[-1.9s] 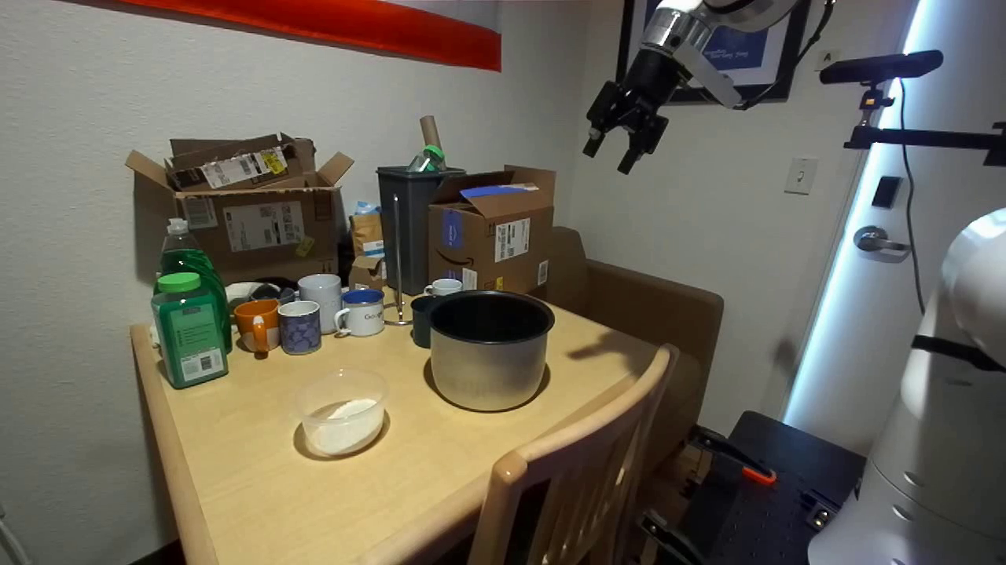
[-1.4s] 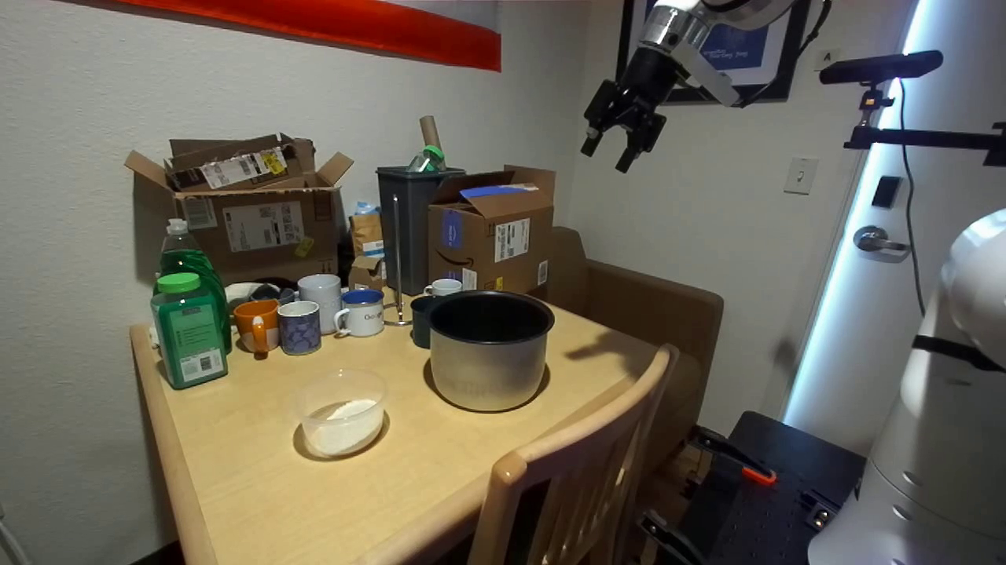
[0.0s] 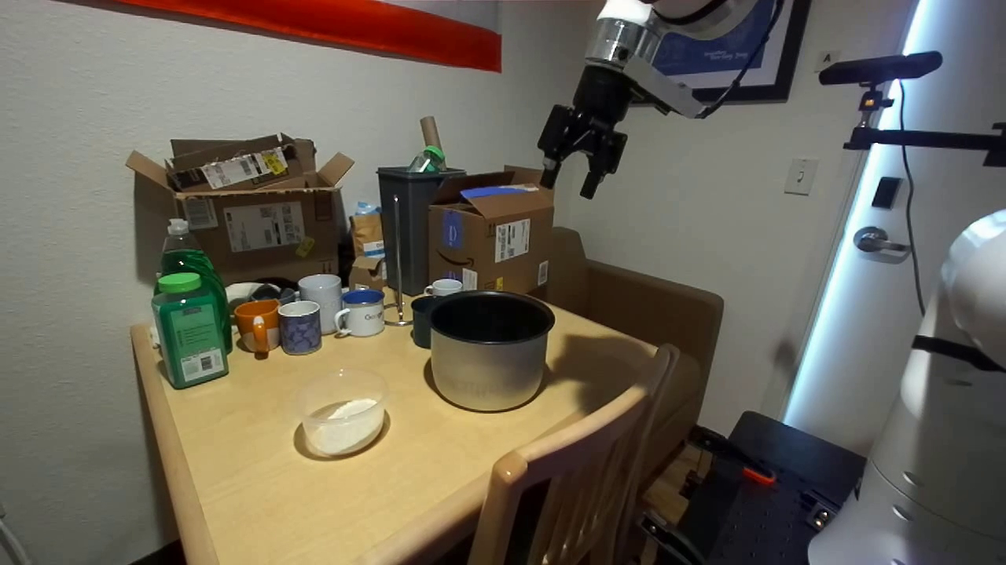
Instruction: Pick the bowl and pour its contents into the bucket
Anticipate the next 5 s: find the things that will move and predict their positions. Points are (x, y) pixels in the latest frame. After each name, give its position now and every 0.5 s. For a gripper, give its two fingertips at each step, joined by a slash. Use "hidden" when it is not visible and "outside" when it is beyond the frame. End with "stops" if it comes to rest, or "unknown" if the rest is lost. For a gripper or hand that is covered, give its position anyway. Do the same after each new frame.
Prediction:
gripper: (584, 194)/(548, 185) (568, 216)/(529, 217) (563, 218)/(522, 219) (537, 244)/(485, 252) (520, 282)/(460, 296) (512, 284)/(452, 299) (470, 320)/(406, 344) (414, 349)/(352, 385) (373, 354)/(305, 387) (332, 362)/(253, 381) (335, 383)/(263, 401)

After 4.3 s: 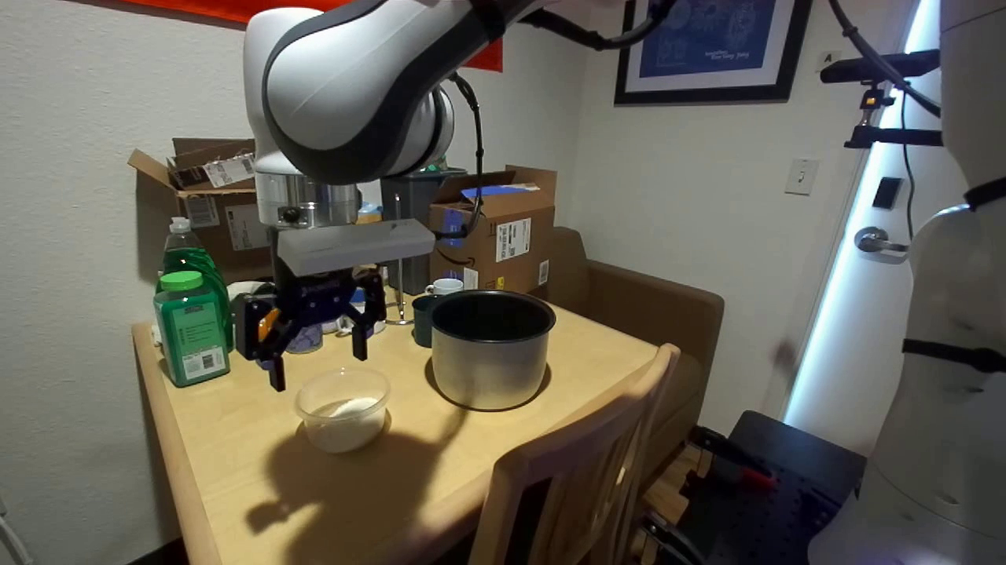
clear plastic bowl: (341, 413) (341, 413) (341, 413) (341, 413) (341, 413) (340, 412) (340, 412) (342, 408) (349, 401) (355, 394) (346, 370)
gripper: (358, 358)/(284, 385) (329, 380)/(254, 398) (330, 373)/(263, 392) (330, 372)/(267, 393) (335, 387)/(274, 411) (336, 410)/(277, 436) (314, 434)/(289, 446) (309, 424)/(305, 426) (322, 421)/(319, 422) (319, 411)/(315, 413) (305, 386)/(302, 387)

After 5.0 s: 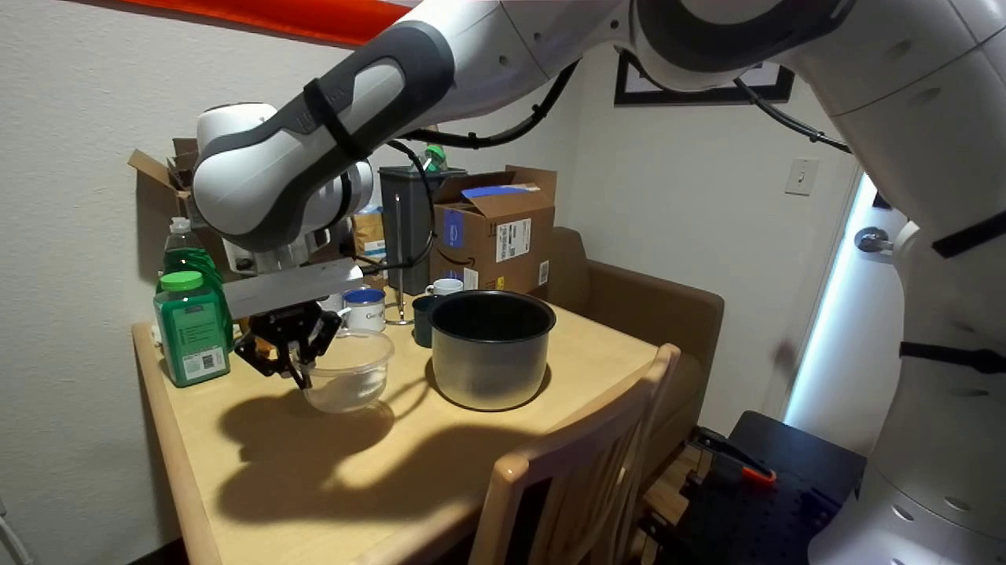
clear plastic bowl: (346, 370) (328, 344) (330, 317) (333, 291) (357, 277) (384, 261) (403, 253) (410, 249) (413, 246) (419, 244) (422, 244)
gripper: (305, 386)/(302, 387) (283, 356)/(279, 357) (262, 324)/(257, 324) (282, 291)/(278, 291) (309, 274)/(305, 274) (339, 257)/(335, 257) (363, 249)/(360, 248) (374, 241)/(371, 240) (378, 235)/(374, 234) (387, 226)/(384, 224) (388, 224)/(385, 222)

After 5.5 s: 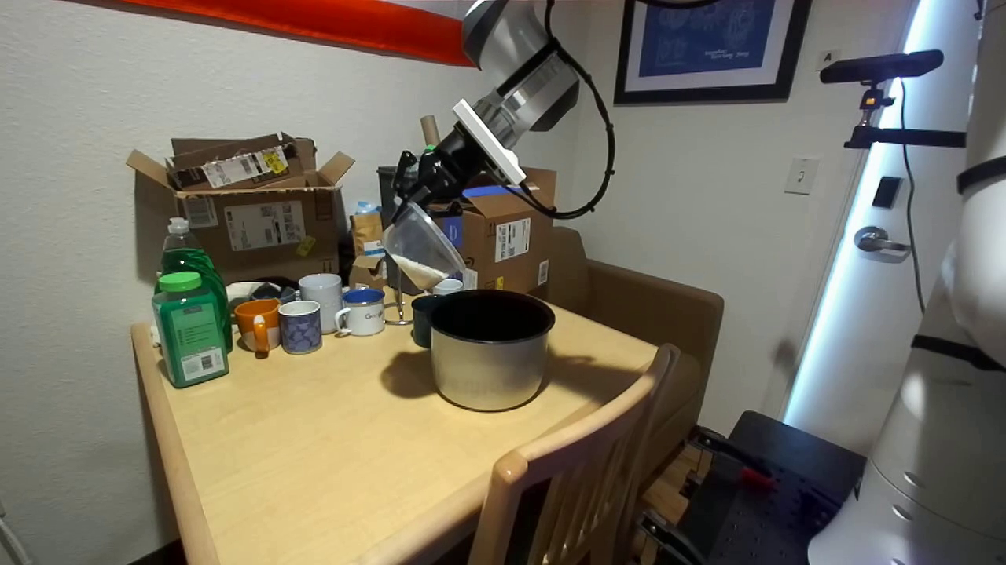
clear plastic bowl: (423, 246) (423, 246) (424, 264) (426, 252) (437, 234) (441, 234) (443, 239) (447, 238) (450, 237) stops
gripper: (395, 226)/(392, 224) (395, 225)/(393, 223) (395, 243)/(393, 241) (401, 231)/(399, 229) (418, 209)/(416, 206) (424, 206)/(423, 203) (426, 213)/(424, 211) (434, 216)/(433, 213) (436, 219)/(435, 216) (438, 211)/(437, 208) (444, 210)/(443, 208)

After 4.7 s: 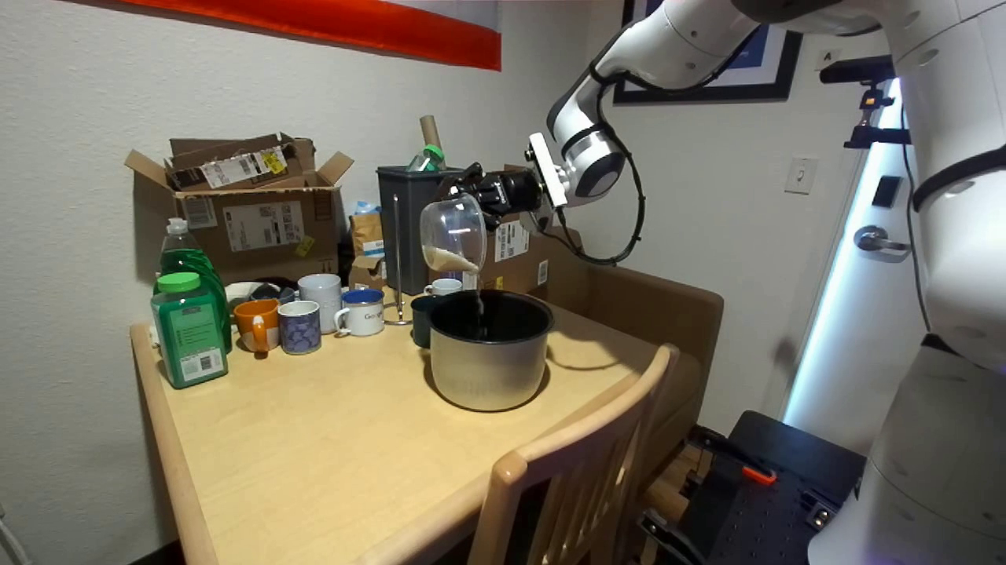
gripper: (440, 208)/(440, 205) (445, 212)/(445, 209) (446, 210)/(445, 207) (450, 209)/(450, 206) (451, 212)/(451, 209) (452, 210)/(452, 208) (453, 210)/(453, 207) (454, 208)/(453, 205) (456, 205)/(455, 202) stops

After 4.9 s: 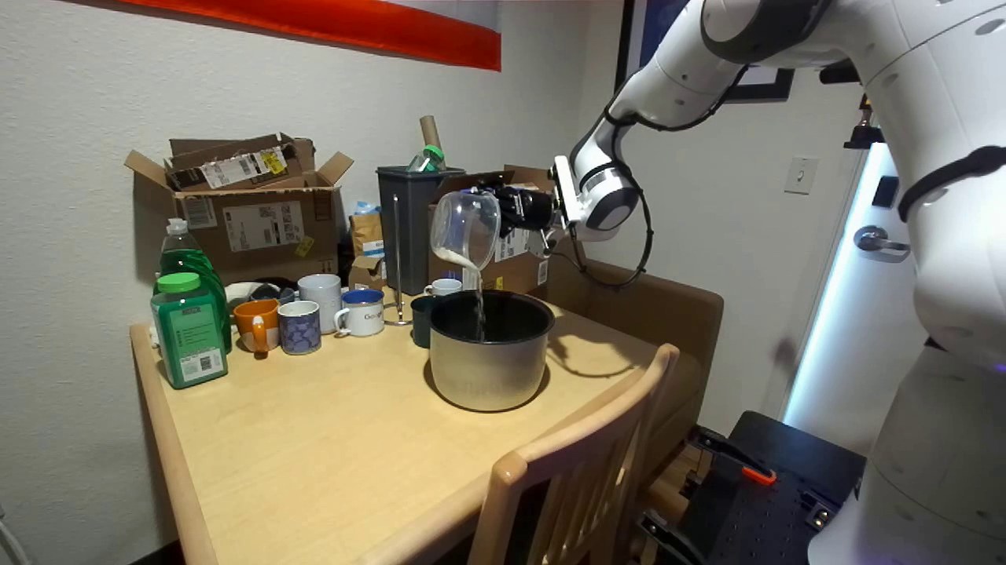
clear plastic bowl: (465, 229) (473, 232) (475, 231) (475, 230) (481, 230) (489, 232) (491, 232) (470, 234) (442, 258) (415, 293) (403, 318)
gripper: (459, 202)/(458, 199) (467, 205)/(466, 203) (468, 203)/(467, 201) (468, 200)/(467, 198) (473, 201)/(473, 199) (483, 204)/(483, 202) (485, 204)/(485, 202) (464, 203)/(463, 201) (423, 222)/(421, 219) (385, 268)/(382, 266) (372, 305)/(369, 303)

